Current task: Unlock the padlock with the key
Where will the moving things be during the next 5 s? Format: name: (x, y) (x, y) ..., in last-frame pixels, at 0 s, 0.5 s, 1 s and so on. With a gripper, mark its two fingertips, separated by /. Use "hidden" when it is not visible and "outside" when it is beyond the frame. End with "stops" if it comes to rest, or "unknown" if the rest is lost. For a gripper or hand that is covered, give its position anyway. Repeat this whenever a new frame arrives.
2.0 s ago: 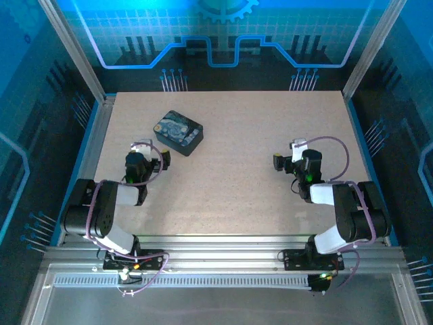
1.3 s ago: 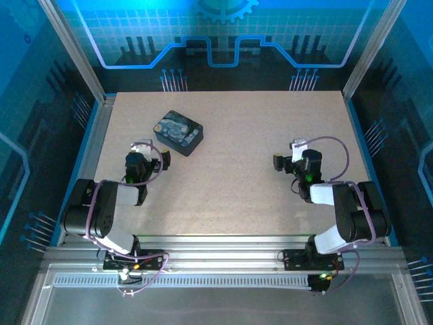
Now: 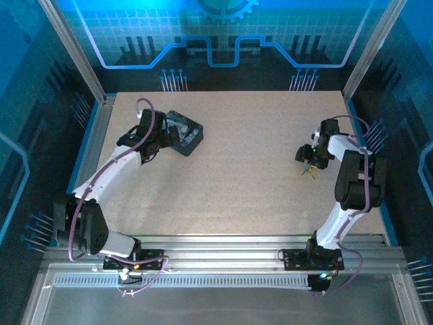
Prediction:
small keys on a ring: (309, 171) (311, 173) (313, 175) (299, 173) (286, 170) (270, 168) (254, 168) (238, 167) stops
robot's left gripper: (147, 139)/(172, 134) (147, 138)/(171, 132) (146, 137)/(171, 131) (145, 137)/(170, 131) (167, 139)/(191, 137) (218, 162)/(232, 160) (230, 163)/(237, 161) (232, 163)/(235, 162) (234, 164)/(234, 164) (236, 165)/(236, 165) (236, 161)/(236, 161)
robot's right gripper: (299, 160)/(311, 165) (301, 168)/(314, 172) (304, 168)/(318, 172) (306, 174)/(310, 175) (293, 172)/(293, 172) (260, 165)/(260, 165) (242, 164)/(242, 164) (238, 165)/(238, 165) (236, 166)/(242, 167) stops

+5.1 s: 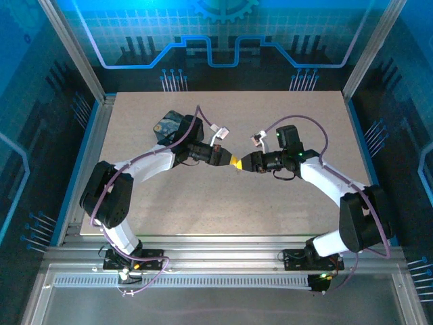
robot's left gripper: (236, 162)/(236, 162) (236, 162)/(236, 162) (235, 160)/(235, 160) (230, 156)/(234, 154) (192, 140)/(206, 135) (210, 149)/(217, 150) (215, 145)/(220, 158) (224, 147)/(226, 156) (225, 150)/(226, 158) (226, 154)/(227, 159) (226, 160)/(226, 160)
robot's right gripper: (238, 166)/(241, 166) (237, 165)/(238, 165) (237, 164)/(237, 164) (237, 162)/(237, 162) (238, 164)/(238, 164) (239, 160)/(239, 160) (237, 159)/(237, 159) (236, 159)/(236, 159) (237, 158)/(237, 158) (234, 159)/(234, 159) (233, 159)/(233, 159)

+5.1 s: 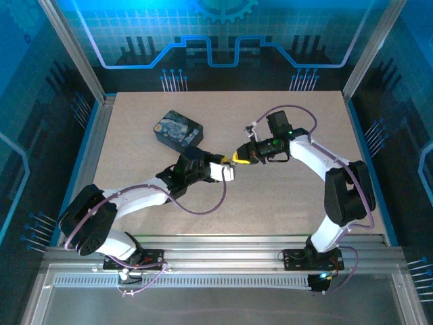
small keys on a ring: (231, 162) hidden hidden (225, 173) (225, 174) (226, 175) (228, 173) (227, 165) (226, 162) stops
robot's left gripper: (226, 160)/(226, 160) (225, 166)/(225, 166) (222, 172)/(222, 172) (222, 174)/(222, 174) (222, 175)/(222, 175) (221, 175)/(221, 175) (215, 167)/(217, 172) (218, 159)/(222, 163) (220, 155)/(224, 158) (221, 158)/(223, 159) (223, 159)/(223, 159)
robot's right gripper: (233, 159)/(233, 159) (240, 151)/(243, 154) (240, 156)/(242, 154) (230, 169)/(231, 165) (226, 171)/(227, 169) (226, 170)/(226, 170) (231, 171)/(231, 171) (230, 162)/(230, 162) (230, 159)/(230, 159) stops

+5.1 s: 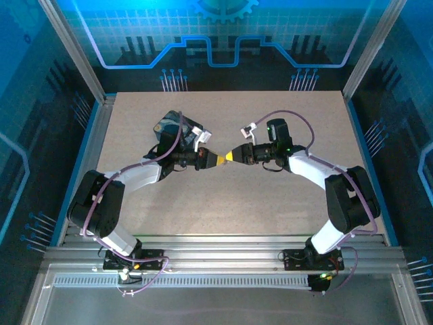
robot's right gripper: (227, 157)/(229, 158) (232, 158)/(236, 158) (226, 161)/(228, 160) (227, 162)/(227, 162) (227, 165)/(227, 164) (226, 167)/(227, 166) (231, 159)/(233, 156) (225, 164)/(226, 161) (226, 168)/(227, 166) (226, 167)/(227, 165) (227, 163)/(228, 162)

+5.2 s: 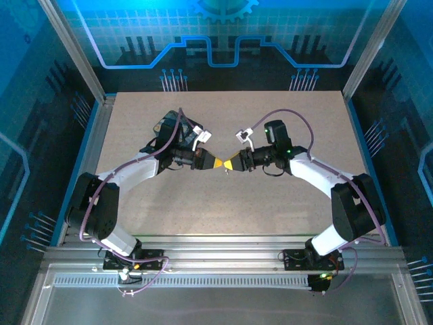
blue painted tin box: (179, 133) (179, 133) (179, 133) (178, 133) (177, 134) (173, 137) (163, 141) (163, 141) (163, 141) (156, 144) (148, 148)
small dark padlock: hidden hidden hidden hidden hidden hidden (183, 141) (183, 141) (183, 141) (176, 148) (167, 157)
robot's left gripper: (221, 163)/(221, 163) (221, 163)/(221, 163) (203, 144)/(210, 146) (184, 122)/(198, 122) (192, 116)/(205, 118) (184, 130)/(196, 134) (160, 148)/(173, 152) (148, 151)/(161, 151) (172, 135)/(185, 137) (164, 142)/(176, 146) (143, 157)/(155, 160)

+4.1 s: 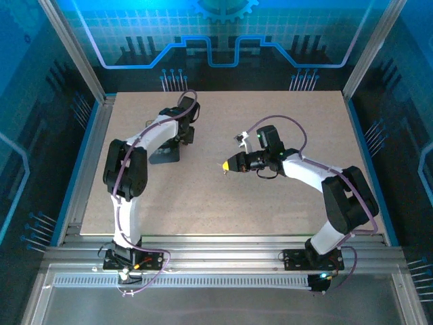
blue painted tin box: (163, 141) (155, 145) (146, 148) (146, 148) (145, 148) (145, 148) (144, 146) (151, 144) (184, 144) (199, 145) (205, 148)
small dark padlock: (183, 141) (174, 150) (165, 158) (164, 159) (163, 160) (162, 160) (160, 158) (166, 157) (192, 160) (205, 156) (210, 155)
robot's left gripper: (173, 136)/(186, 138) (161, 145)/(173, 149) (139, 157)/(151, 160) (149, 158)/(161, 154) (158, 163)/(168, 155) (157, 165)/(167, 156) (155, 162)/(163, 155) (159, 159)/(164, 155) (192, 164)/(198, 162) (205, 155)/(210, 151) (212, 157)/(216, 151)
robot's right gripper: (225, 166)/(225, 166) (224, 167)/(224, 167) (223, 168)/(223, 168) (223, 168)/(223, 168) (223, 168)/(223, 168) (223, 169)/(223, 169) (223, 173)/(223, 173) (222, 172)/(222, 172) (229, 170)/(229, 170) (234, 171)/(234, 171) (233, 164)/(233, 164)

